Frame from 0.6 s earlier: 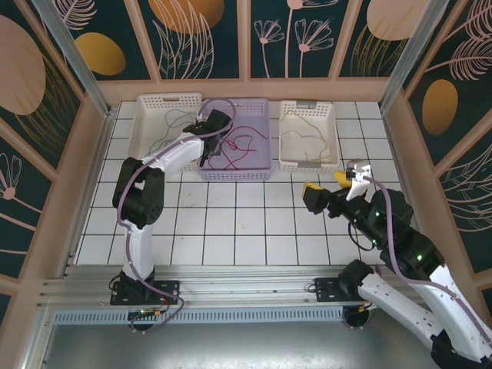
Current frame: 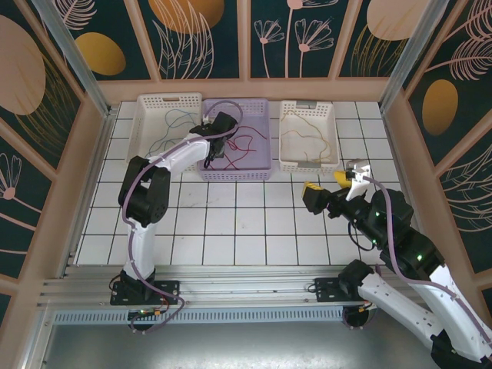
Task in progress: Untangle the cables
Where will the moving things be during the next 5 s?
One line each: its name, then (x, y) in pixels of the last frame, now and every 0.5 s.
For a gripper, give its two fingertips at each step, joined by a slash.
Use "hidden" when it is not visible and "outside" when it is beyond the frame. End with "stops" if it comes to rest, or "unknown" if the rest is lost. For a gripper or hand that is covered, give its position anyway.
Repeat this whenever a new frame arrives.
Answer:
robot's left gripper: (199, 148)/(207, 148) (198, 147)/(204, 148) (199, 146)/(203, 147) (200, 146)/(201, 146) (200, 144)/(200, 144) (178, 138)/(178, 138) (170, 141)/(171, 141) (166, 141)/(181, 138) (142, 115)/(170, 104) (127, 168)/(155, 156) (127, 183)/(154, 171)
robot's right gripper: (305, 183)/(332, 174) (305, 184)/(332, 175) (305, 184)/(333, 175) (305, 184)/(333, 175) (305, 184)/(333, 175) (305, 185)/(332, 175) (304, 186)/(330, 176) (302, 186)/(328, 177) (299, 184)/(327, 177) (327, 153)/(356, 161) (351, 167)/(375, 180)

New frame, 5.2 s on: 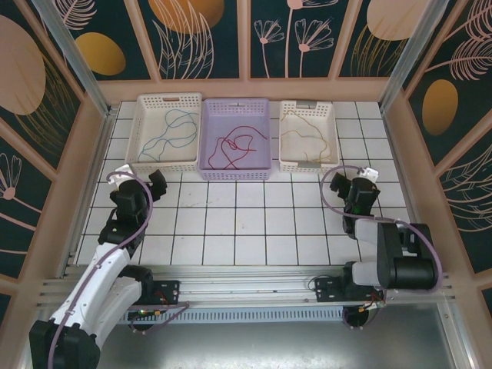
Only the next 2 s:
robot's left gripper: (126, 185)/(153, 173) (120, 186)/(148, 175) (120, 185)/(147, 175) (123, 176)/(150, 168) (124, 173)/(151, 165)
robot's right gripper: (343, 175)/(367, 185) (338, 167)/(363, 174) stops

